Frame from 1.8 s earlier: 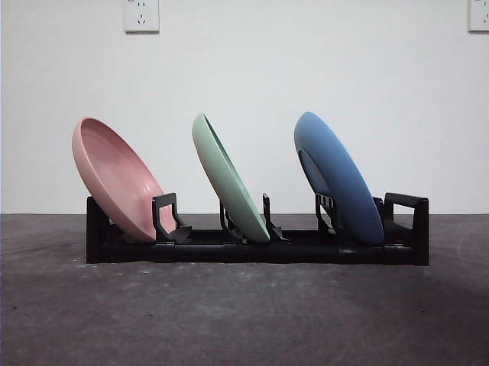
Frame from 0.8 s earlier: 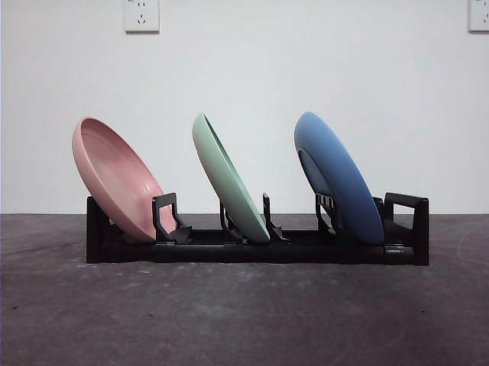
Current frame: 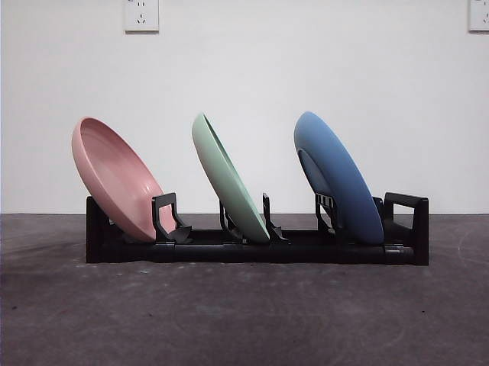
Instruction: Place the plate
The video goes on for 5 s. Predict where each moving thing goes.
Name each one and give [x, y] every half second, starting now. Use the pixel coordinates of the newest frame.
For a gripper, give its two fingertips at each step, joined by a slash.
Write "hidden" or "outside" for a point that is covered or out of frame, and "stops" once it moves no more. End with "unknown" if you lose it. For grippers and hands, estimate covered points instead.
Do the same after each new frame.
blue plate: [339, 178] [339, 178] [339, 178] [339, 178] [337, 176] [331, 141] [310, 41] [290, 49] [293, 178] [262, 272] [235, 306]
right gripper: outside [404, 71]/[435, 98] [344, 68]/[373, 89] [297, 97]/[323, 110] [294, 117]/[309, 121] [298, 120]/[303, 119] outside outside [233, 163]/[241, 147] [217, 299]/[223, 275] [203, 345]/[217, 316]

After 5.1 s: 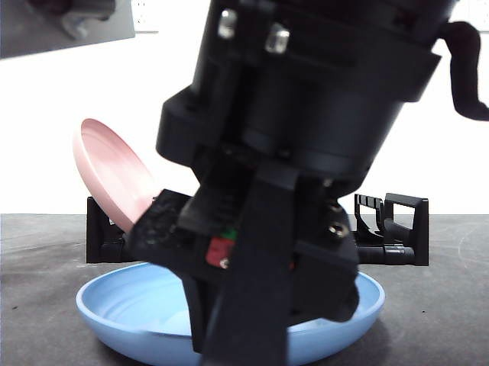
pink plate: [123, 180] [123, 180] [123, 180] [123, 180] [123, 180] [123, 180] [116, 169] [98, 134] [84, 109] [76, 74] [70, 64]
left gripper: outside outside outside outside [41, 86]/[97, 73] [75, 121]/[101, 118] [82, 114]/[89, 114] [66, 78]/[73, 80] [51, 54]/[59, 55] outside outside
right gripper: [202, 354]/[218, 324] [241, 364]/[267, 336] outside outside outside outside outside outside outside outside outside

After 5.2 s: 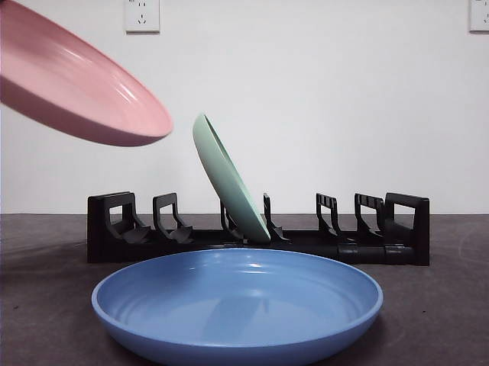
pink plate: [67, 72] [70, 175] [152, 227] [215, 274] [232, 290] stops
green plate: [230, 179] [230, 179] [230, 179] [230, 179] [230, 179] [230, 179] [230, 179] [230, 179] [230, 179] [227, 165] [236, 76]
left gripper: outside outside [64, 191]/[75, 182] [106, 235]/[116, 227] [96, 246]/[135, 214] [48, 133]/[94, 97] outside outside outside outside outside
right gripper: outside outside outside outside outside outside [237, 51]/[267, 66] [180, 93]/[209, 107] [187, 117]/[212, 127] [190, 113]/[199, 112] outside

